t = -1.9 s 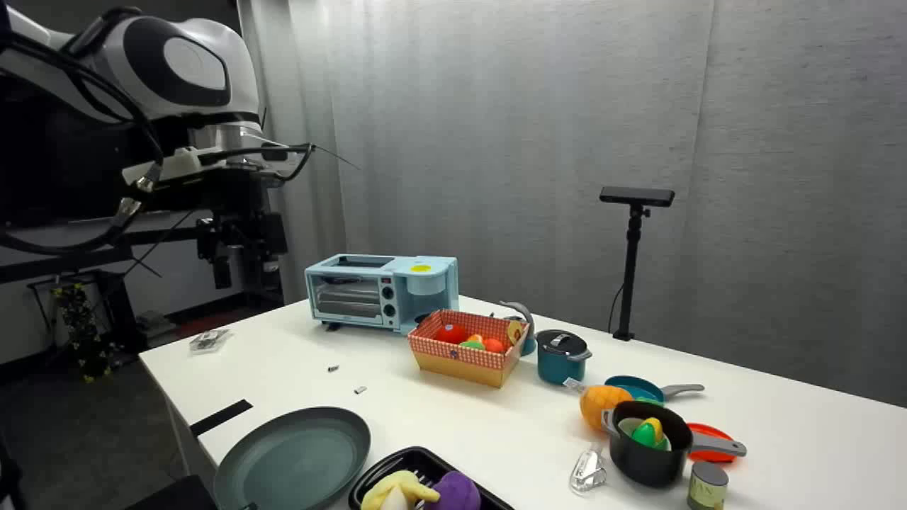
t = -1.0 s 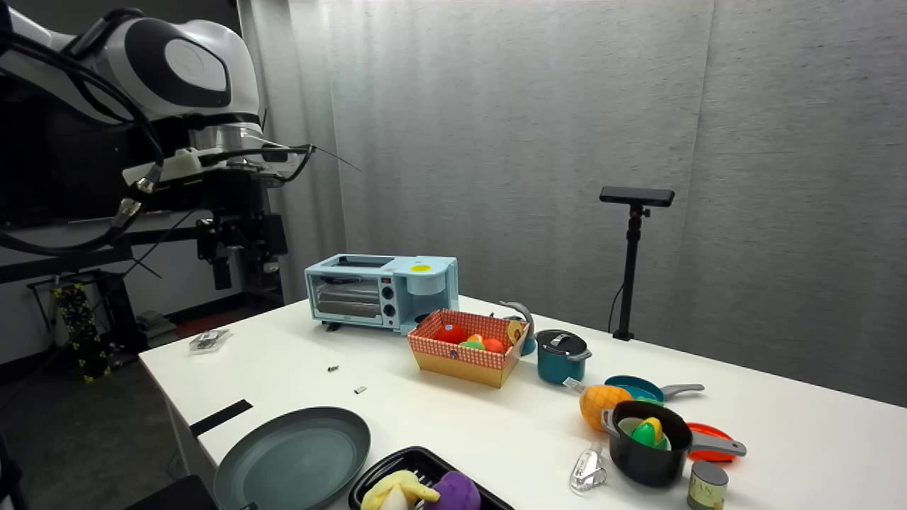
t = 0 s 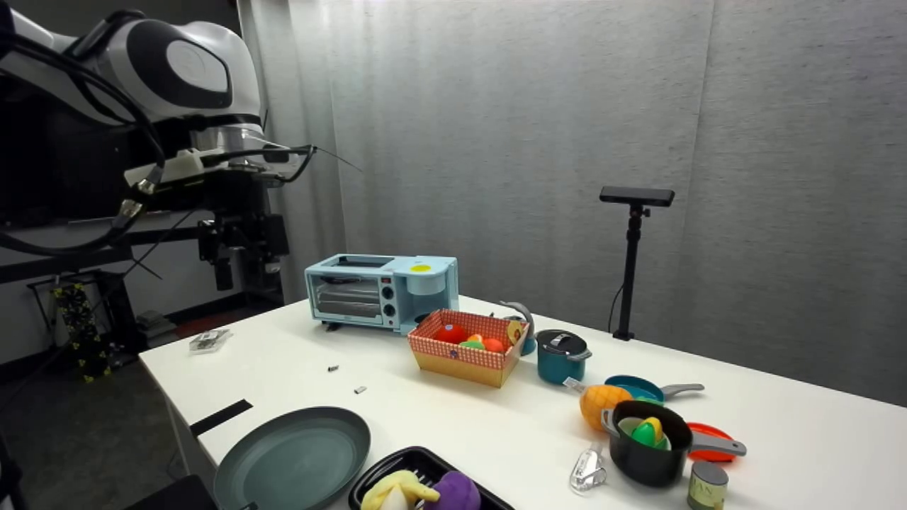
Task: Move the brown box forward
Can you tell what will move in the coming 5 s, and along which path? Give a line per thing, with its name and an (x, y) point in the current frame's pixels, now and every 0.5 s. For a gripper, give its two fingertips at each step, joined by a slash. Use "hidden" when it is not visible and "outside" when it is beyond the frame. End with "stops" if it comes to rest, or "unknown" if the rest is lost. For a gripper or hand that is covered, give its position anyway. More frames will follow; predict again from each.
gripper: (271, 287)/(231, 288) (292, 290)/(250, 294) (331, 298)/(290, 304) (365, 296)/(324, 299) (385, 284)/(344, 285) (388, 282)/(346, 283) (388, 299)/(346, 298) (411, 309)/(372, 306) (456, 310)/(420, 309) (485, 309)/(451, 308) (502, 307)/(469, 307)

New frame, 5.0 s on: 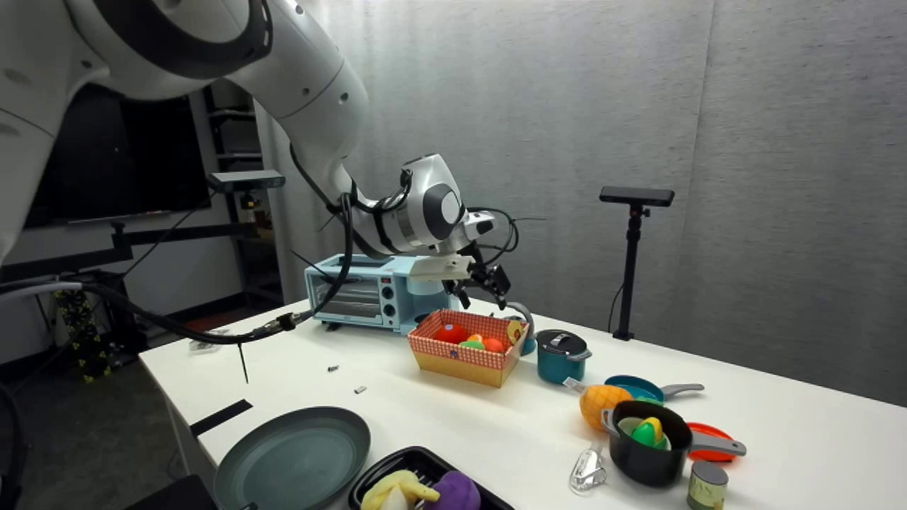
brown box with red checkered rim: (468, 348) (468, 348) (468, 348) (468, 349) (468, 350) (466, 353) (463, 356) (450, 364) (441, 370) (432, 378) (427, 384)
gripper: (502, 307)/(469, 307) (497, 307)/(465, 308) (487, 317)/(457, 317) (484, 340)/(454, 337) (482, 357)/(452, 352) (481, 359)/(451, 353) (469, 355)/(439, 349) (456, 362)/(424, 355) (447, 373)/(415, 364) (437, 385)/(405, 373) (421, 385)/(388, 372)

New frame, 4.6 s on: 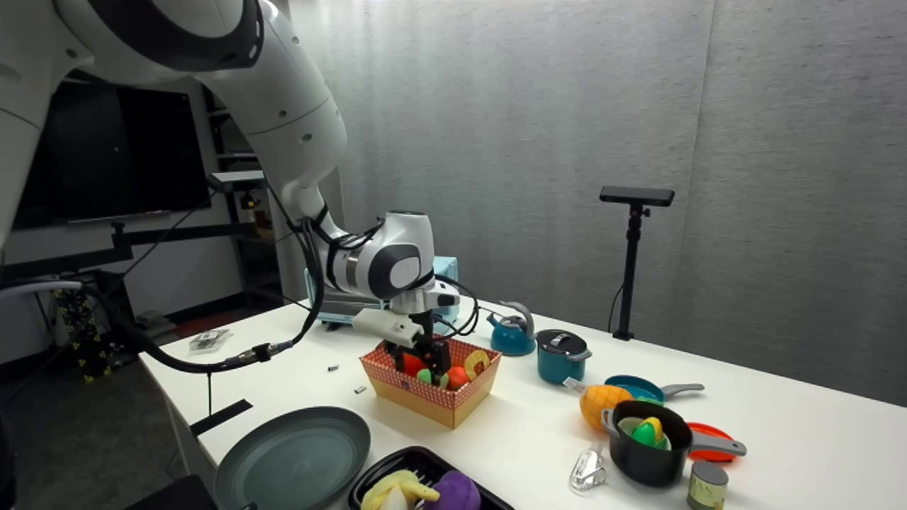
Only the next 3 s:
brown box with red checkered rim: (431, 380) (426, 385) (421, 390) (415, 396) (394, 401) stops
dark grey round plate: (292, 460) (292, 460) (292, 460) (291, 460) (274, 458) stops
gripper: (435, 386)/(402, 373) (417, 386)/(383, 372) (397, 396)/(363, 380) (381, 403)/(348, 384) (352, 396)/(316, 377) (365, 375)/(329, 357) (382, 324)/(343, 309)

